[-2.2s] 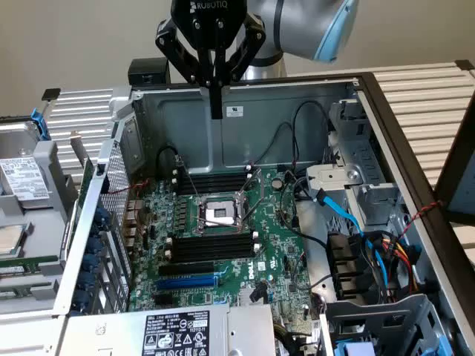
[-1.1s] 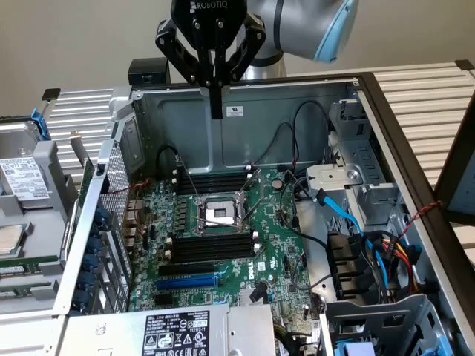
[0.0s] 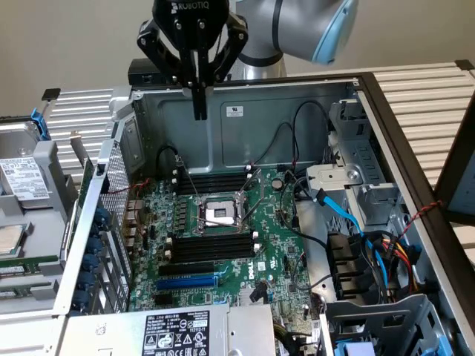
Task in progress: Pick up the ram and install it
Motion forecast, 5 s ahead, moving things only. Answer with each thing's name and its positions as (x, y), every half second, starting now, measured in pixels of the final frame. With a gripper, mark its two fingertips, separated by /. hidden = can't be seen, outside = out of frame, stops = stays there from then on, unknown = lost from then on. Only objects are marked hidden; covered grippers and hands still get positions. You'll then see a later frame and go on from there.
black Robotiq two-finger gripper: (197, 119)/(204, 119) (178, 119)/(189, 119) (160, 120)/(173, 119) (143, 120)/(156, 119) (126, 122)/(139, 121) (108, 123)/(122, 122) (91, 125)/(105, 124) (74, 127)/(87, 127) (57, 130)/(70, 130) (39, 133)/(53, 133) (29, 134)/(43, 134)

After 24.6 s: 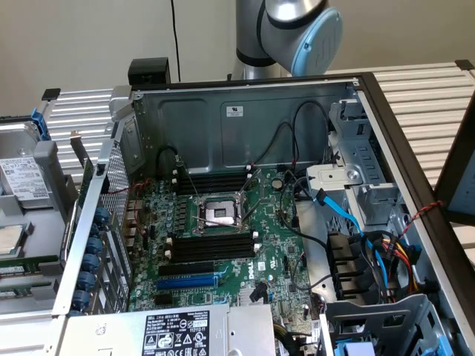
black Robotiq two-finger gripper: outside outside outside outside outside (1, 256)/(4, 251) (5, 263)/(8, 258) (7, 271)/(10, 263) (8, 279)/(13, 268) (9, 283)/(14, 270) (10, 286)/(15, 273)

